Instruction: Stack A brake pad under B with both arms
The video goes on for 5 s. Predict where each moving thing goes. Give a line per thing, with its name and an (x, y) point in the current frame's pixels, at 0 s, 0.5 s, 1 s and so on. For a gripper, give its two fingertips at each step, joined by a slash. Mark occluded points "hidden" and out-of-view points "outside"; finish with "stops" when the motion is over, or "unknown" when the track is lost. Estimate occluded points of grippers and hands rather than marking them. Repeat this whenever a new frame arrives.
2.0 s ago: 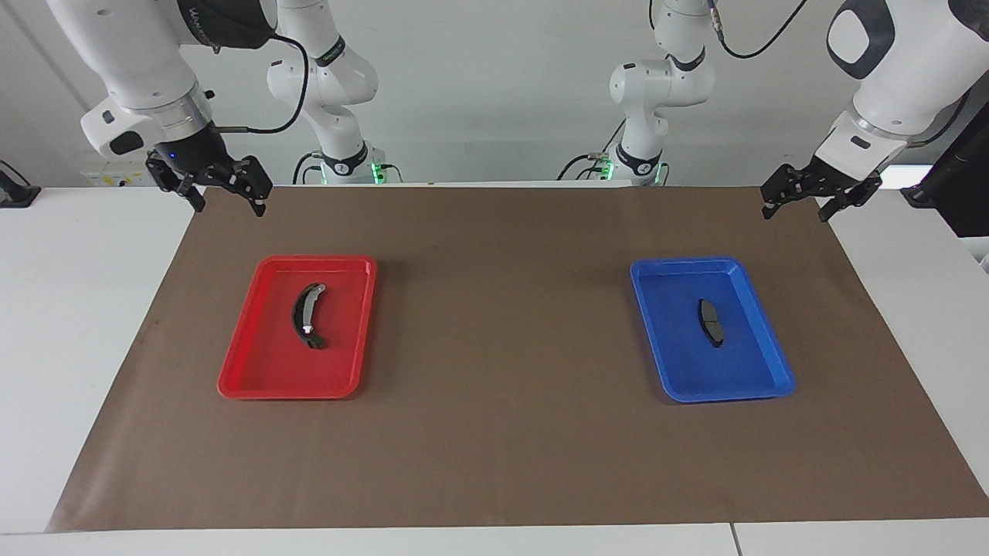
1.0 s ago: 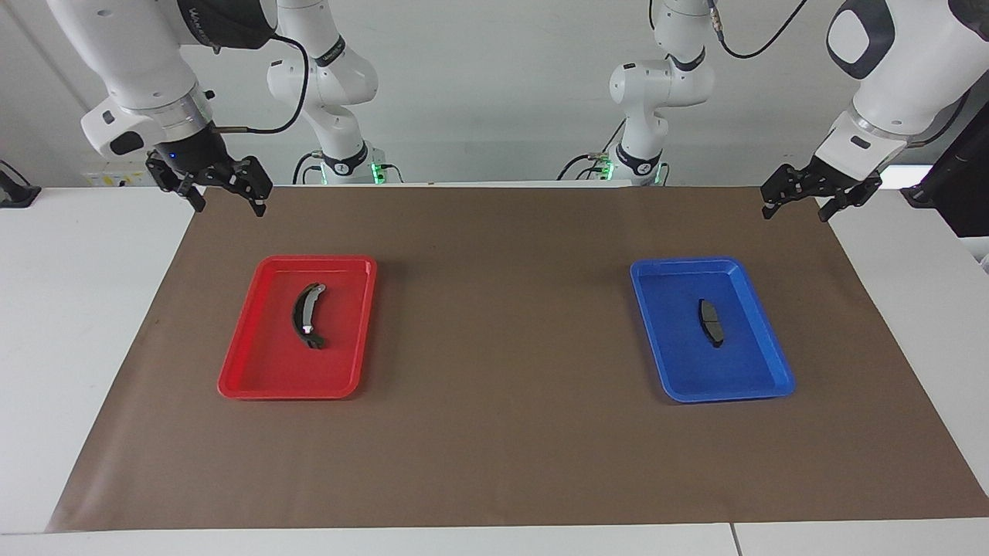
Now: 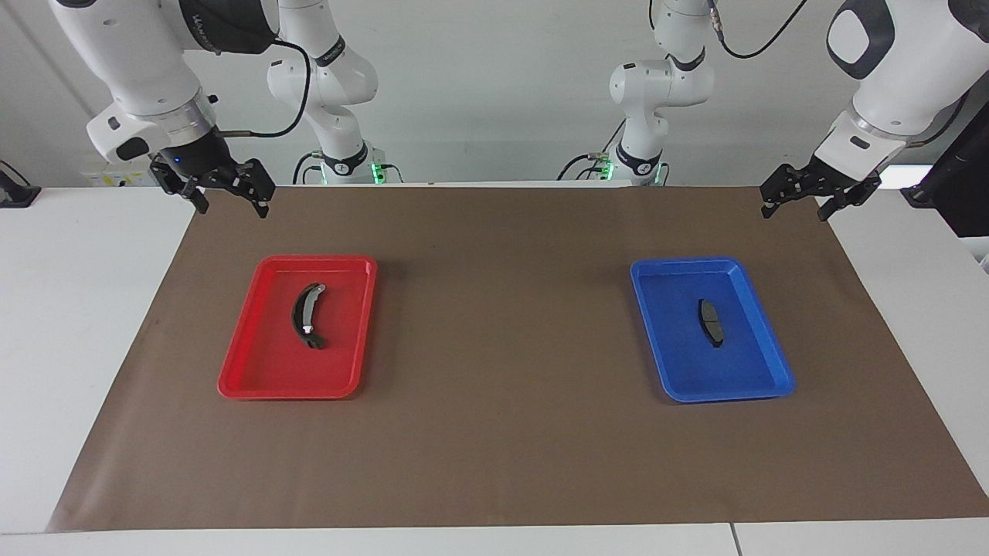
curved black and grey brake shoe: (309, 315) (309, 315) (309, 315) (309, 315) (309, 315) (308, 315) (302, 305) (294, 291) (287, 277) (317, 269) (381, 281)
small dark brake pad: (711, 323) (711, 323) (711, 323) (711, 323) (711, 323) (711, 318) (667, 317) (604, 320) (541, 323) (521, 327) (521, 327)
robot's left gripper: (772, 212)/(824, 213) (774, 228)/(826, 228) (725, 278)/(771, 280) (703, 310)/(745, 312) (696, 320)/(734, 323) (705, 319)/(722, 320) (676, 301)/(694, 302) (579, 308)/(596, 307) (522, 321)/(539, 320) (503, 325)/(538, 323) (530, 323)/(571, 319)
robot's right gripper: (205, 209)/(261, 213) (241, 252)/(292, 249) (263, 298)/(310, 291) (271, 316)/(314, 310) (276, 321)/(318, 314) (284, 322)/(315, 317) (291, 321)/(311, 318) (278, 310)/(298, 309) (271, 280)/(293, 279) (295, 263)/(318, 262) (372, 281)/(394, 281)

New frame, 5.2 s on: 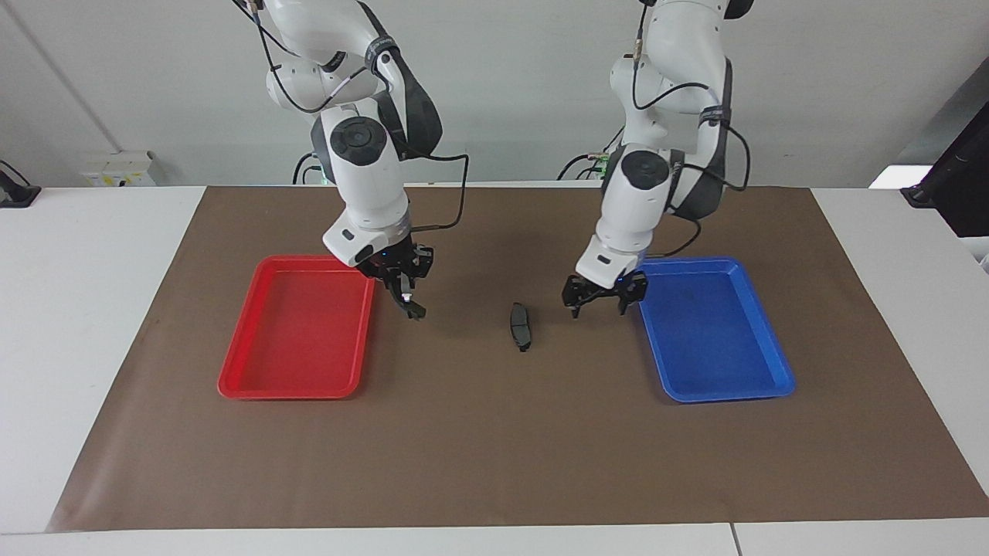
curved black and grey brake shoe: (405, 287) (473, 296) (510, 312) (515, 317) stops
robot's left gripper: (576, 316)/(618, 312) (685, 267)/(732, 267) (759, 212)/(811, 216) stops
robot's right gripper: (389, 286)/(410, 285) (457, 297)/(477, 296) (494, 322)/(514, 321) (497, 324)/(516, 323) (500, 324)/(519, 323) (502, 325)/(521, 324) (503, 327)/(521, 325) (491, 325)/(532, 321) (408, 316)/(455, 321) (291, 289)/(341, 300) (244, 229)/(296, 241)

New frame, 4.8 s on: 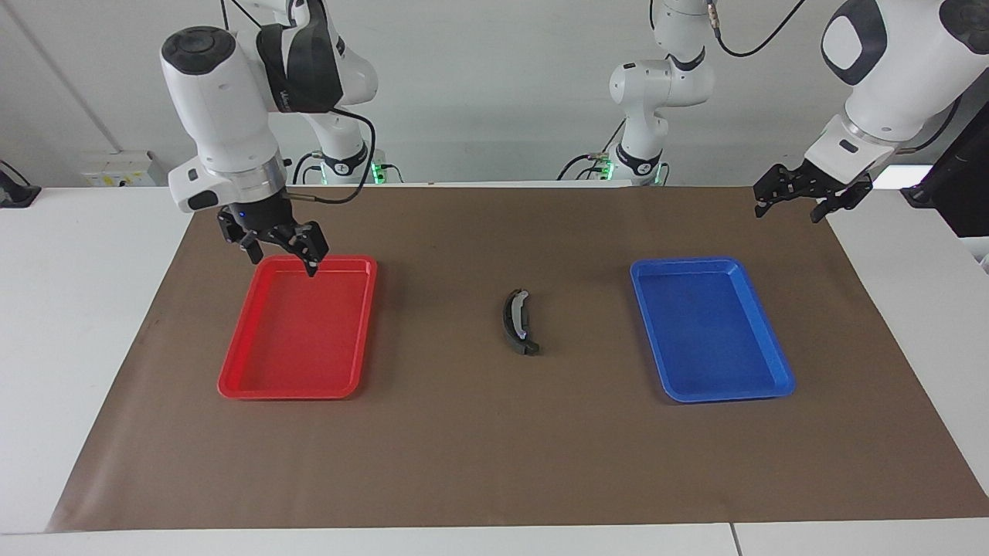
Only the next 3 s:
robot's right gripper: (259, 260)/(310, 272) (216, 207)/(269, 217) (200, 199)/(253, 207) (207, 201)/(262, 205) stops

